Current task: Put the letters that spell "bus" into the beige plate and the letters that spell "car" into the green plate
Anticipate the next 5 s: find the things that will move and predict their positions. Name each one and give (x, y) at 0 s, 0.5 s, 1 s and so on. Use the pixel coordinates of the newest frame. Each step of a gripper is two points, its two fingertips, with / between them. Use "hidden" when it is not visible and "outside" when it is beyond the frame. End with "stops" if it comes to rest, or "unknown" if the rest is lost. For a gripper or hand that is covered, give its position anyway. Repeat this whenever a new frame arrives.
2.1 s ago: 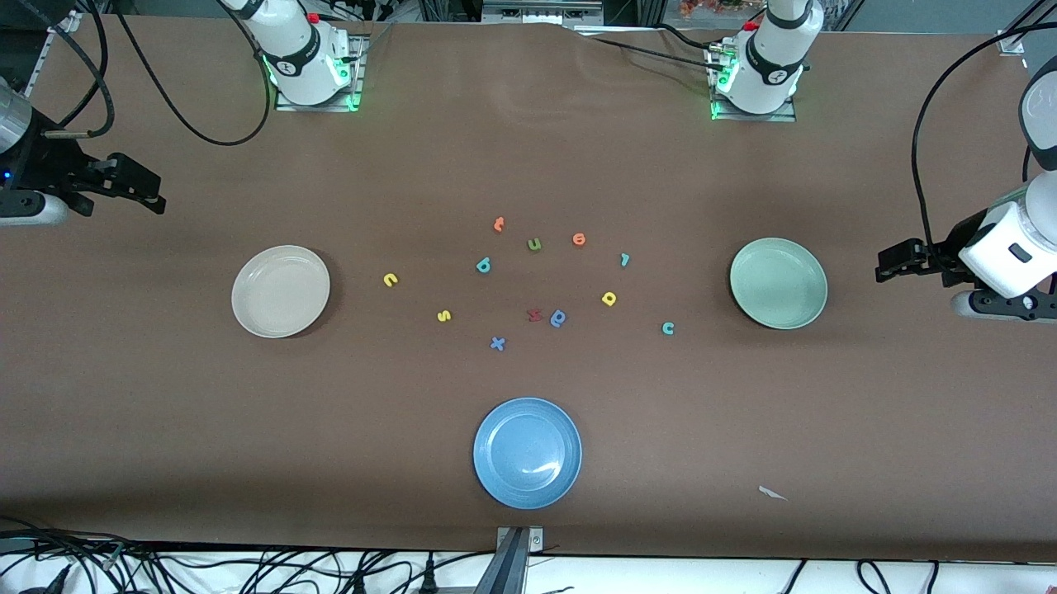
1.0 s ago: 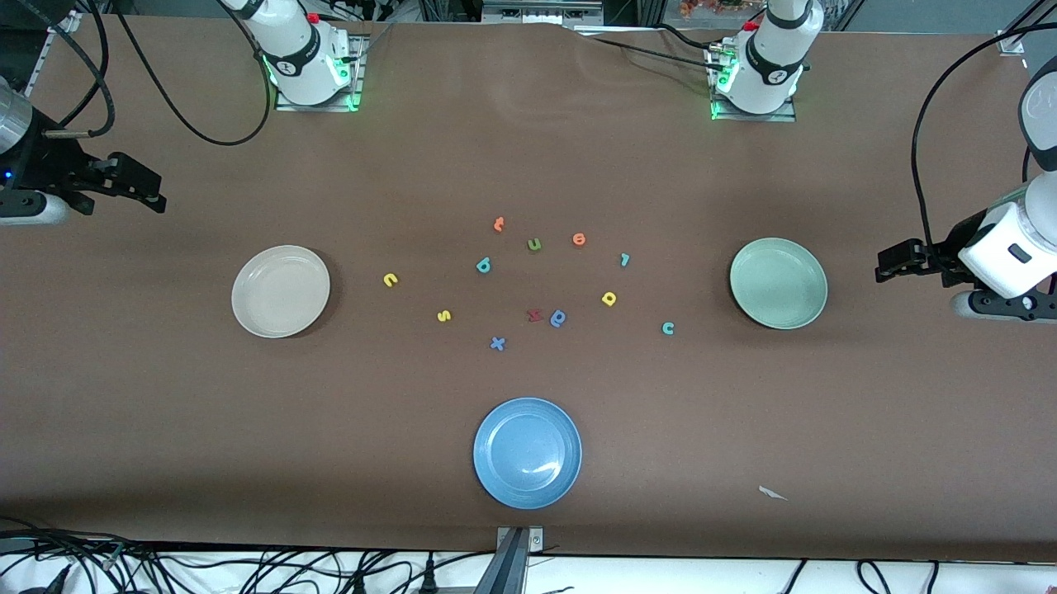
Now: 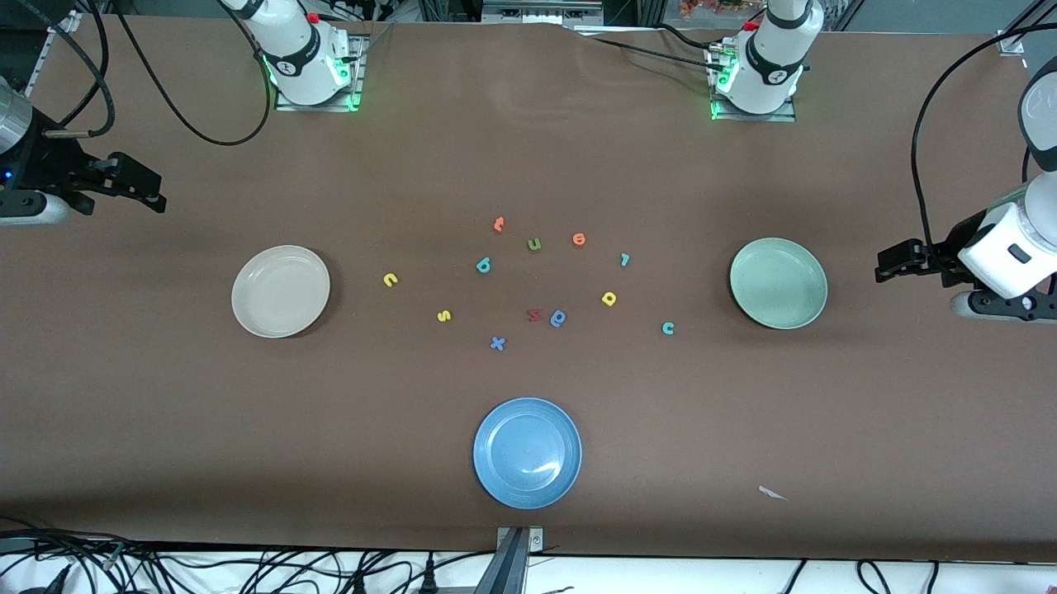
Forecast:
robot's left gripper: (877, 276)/(938, 281) (877, 276)/(938, 281) (877, 276)/(938, 281) (877, 276)/(938, 281) (877, 276)/(938, 281) (877, 276)/(938, 281) (877, 276)/(938, 281) (877, 276)/(938, 281) (877, 276)/(938, 281) (875, 277)/(936, 281) (839, 279)/(896, 286)

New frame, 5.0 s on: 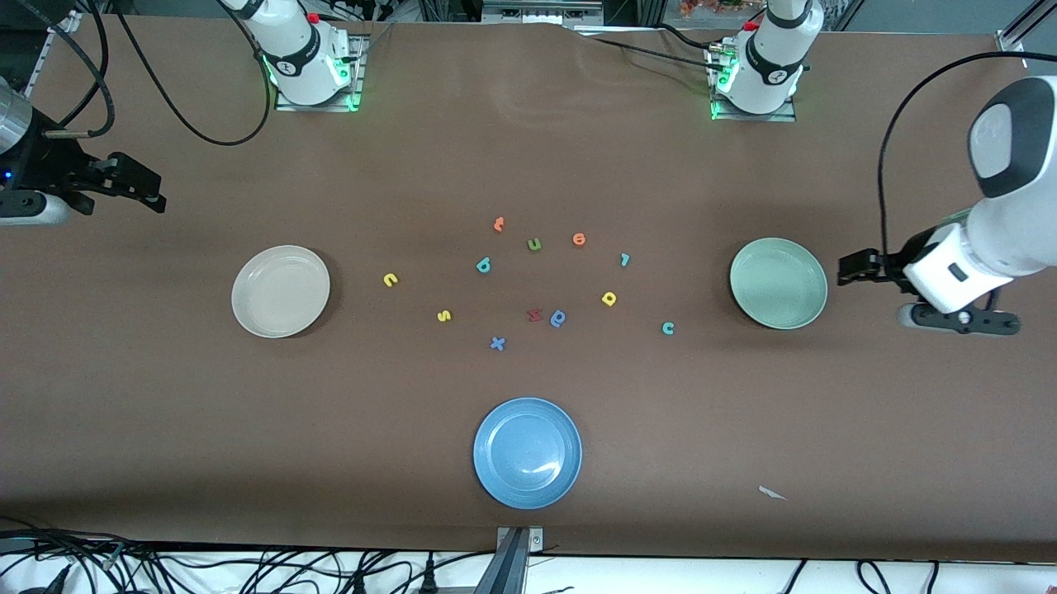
robot's left gripper: (841, 280)/(898, 286) (771, 270)/(822, 274) (689, 282)/(737, 278) (641, 270)/(684, 264) (625, 263)/(657, 258) (613, 263)/(640, 258) (613, 263)/(632, 260) (619, 262)/(624, 262) (628, 277)/(633, 276) (708, 273)/(713, 273) (765, 279)/(770, 279)
robot's right gripper: (97, 209)/(163, 208) (98, 210)/(163, 208) (95, 210)/(160, 209) (92, 210)/(157, 209) (92, 209)/(157, 209) (104, 208)/(169, 206) (177, 228)/(237, 224) (295, 262)/(349, 259) (329, 271)/(377, 267) (347, 281)/(390, 276) (359, 280)/(401, 275)

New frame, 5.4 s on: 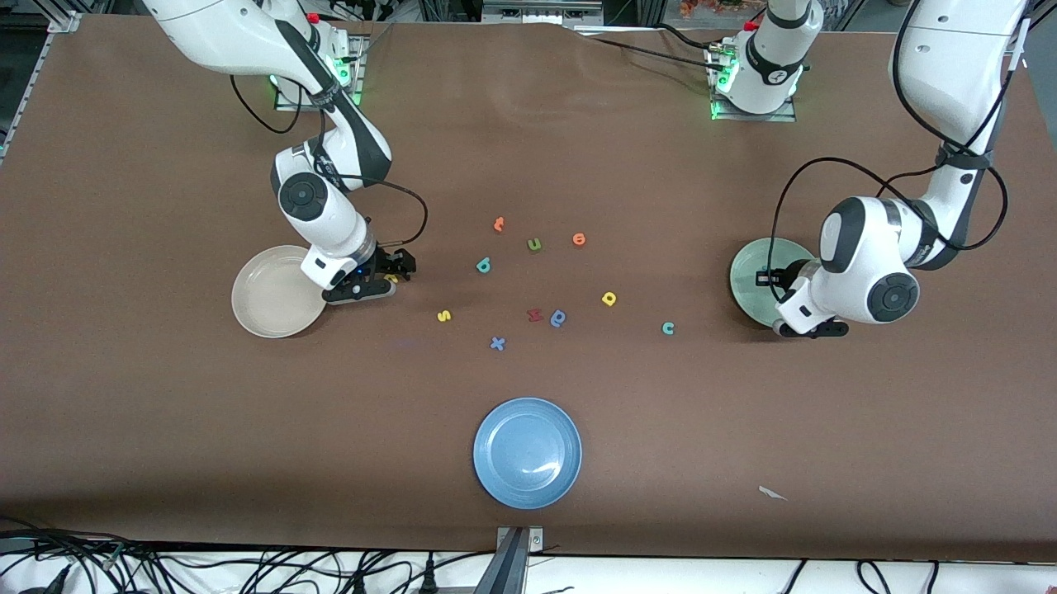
yellow letter u: (390, 279) hidden hidden hidden hidden hidden (251, 294) hidden hidden (253, 294) (253, 294)
robot's left gripper: (764, 274)/(768, 274) (749, 283)/(781, 281) (716, 317)/(756, 303) (680, 346)/(714, 324) (657, 340)/(687, 318) (656, 338)/(679, 321) (656, 341)/(675, 326) (656, 341)/(674, 326) (655, 340)/(669, 327) (657, 338)/(666, 330) (669, 334)/(679, 326)
robot's right gripper: (363, 282)/(404, 276) (368, 283)/(405, 277) (377, 281)/(400, 277) (383, 279)/(396, 277) (365, 272)/(379, 269) (290, 284)/(303, 279) (236, 288)/(256, 279) (234, 290)/(266, 276) (304, 292)/(337, 284) (380, 312)/(413, 306) (422, 310)/(453, 305)

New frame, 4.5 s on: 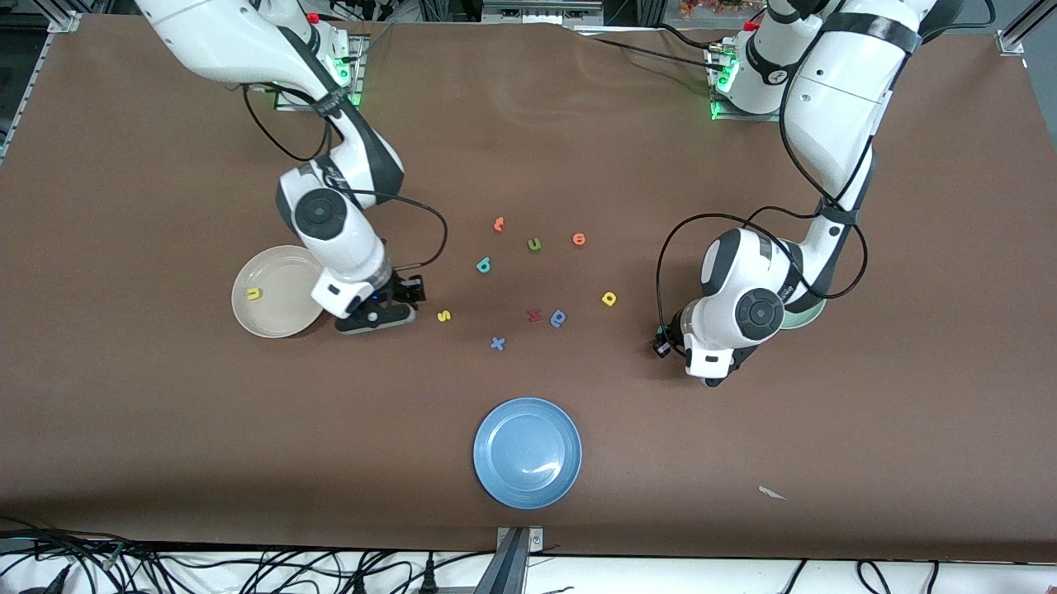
teal letter c: hidden (674, 327) (721, 302) (770, 276) (778, 268) (778, 267) hidden hidden hidden (778, 267) (778, 267)
yellow letter s: (443, 315) hidden hidden hidden hidden hidden hidden hidden hidden hidden (284, 285)
robot's left gripper: (657, 338)/(666, 330) (668, 334)/(678, 327) (728, 295)/(740, 290) (768, 276)/(781, 273) (776, 266)/(789, 264) (767, 275)/(802, 268) (725, 295)/(765, 280) (652, 316)/(685, 293) (616, 314)/(644, 286) (601, 304)/(629, 275) (595, 313)/(620, 282)
robot's right gripper: (378, 311)/(410, 305) (421, 311)/(451, 306) (428, 312)/(459, 307) (429, 314)/(455, 309) (434, 314)/(450, 311) (436, 315)/(448, 313) (382, 322)/(395, 318) (294, 285)/(306, 280) (262, 282)/(287, 271) (283, 284)/(323, 269) (369, 275)/(410, 265)

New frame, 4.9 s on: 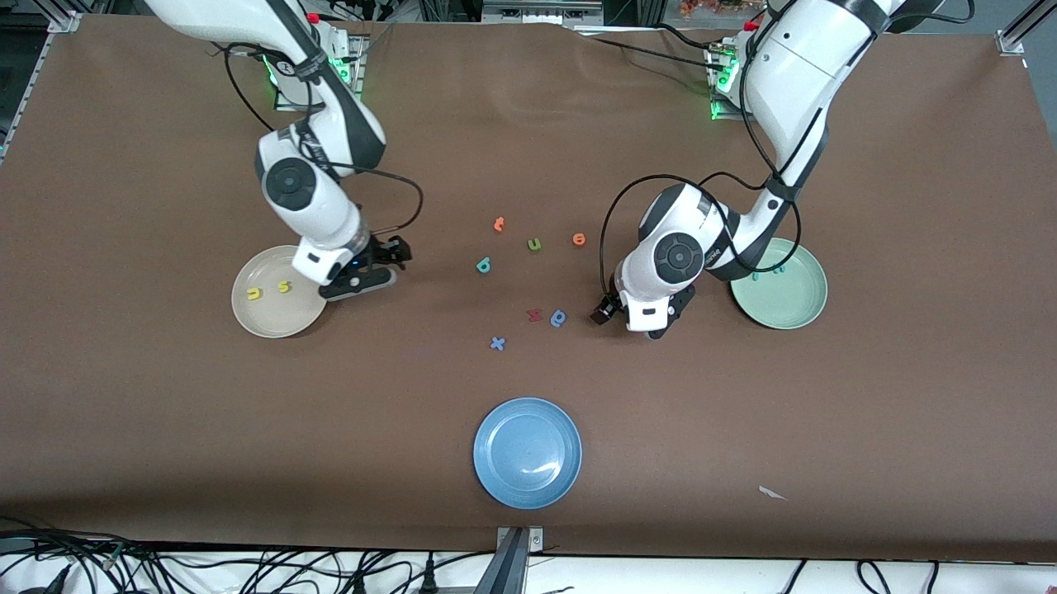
teal letter b: (482, 264) (482, 264) hidden hidden hidden hidden hidden hidden hidden hidden (301, 290)
robot's left gripper: (596, 311)/(621, 280) (595, 314)/(616, 286) (595, 313)/(610, 293) (598, 309)/(606, 299) (651, 316)/(660, 306) (728, 294)/(741, 286) (790, 281)/(803, 276) (799, 275)/(812, 271) (794, 286)/(819, 279) (812, 300)/(860, 288) (833, 301)/(887, 294)
robot's right gripper: (357, 277)/(398, 266) (414, 269)/(455, 265) (450, 264)/(490, 261) (456, 265)/(494, 264) (463, 264)/(497, 264) (470, 266)/(494, 266) (476, 268)/(489, 268) (455, 280)/(469, 280) (376, 295)/(391, 293) (284, 288)/(300, 283) (264, 284)/(294, 274)

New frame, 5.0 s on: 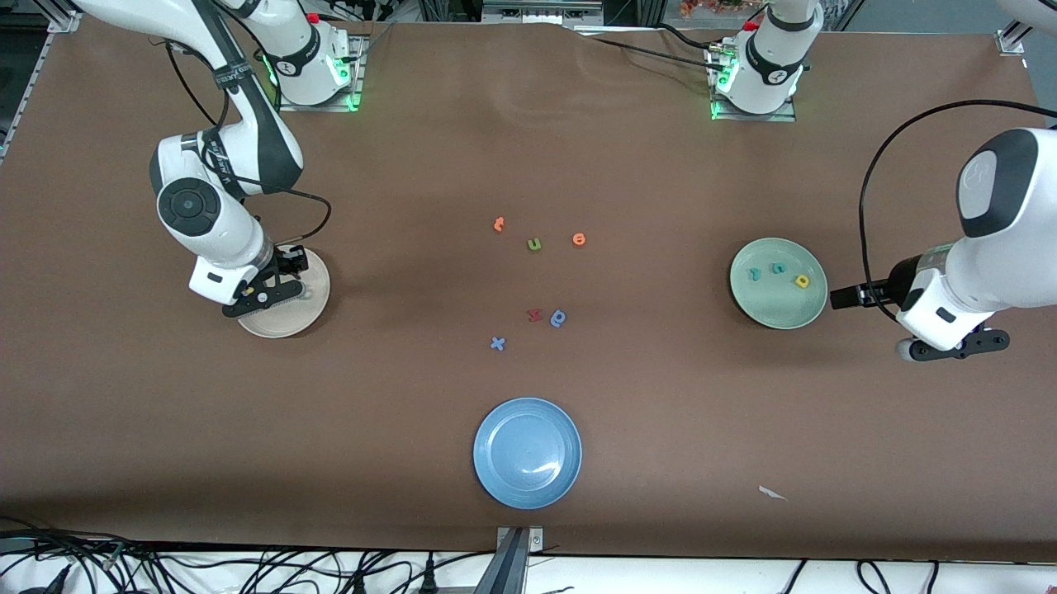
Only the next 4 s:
robot's left gripper: (833, 301)/(887, 294) (829, 295)/(886, 294) (823, 292)/(880, 292) (826, 291)/(883, 291) (824, 288)/(881, 289) (822, 285)/(883, 288) (829, 281)/(892, 287) stops
robot's right gripper: (264, 284)/(294, 274) (253, 284)/(301, 272) (206, 258)/(262, 248) (144, 230)/(206, 224) (115, 220)/(180, 215) (110, 213)/(175, 209) (93, 213)/(160, 209) stops

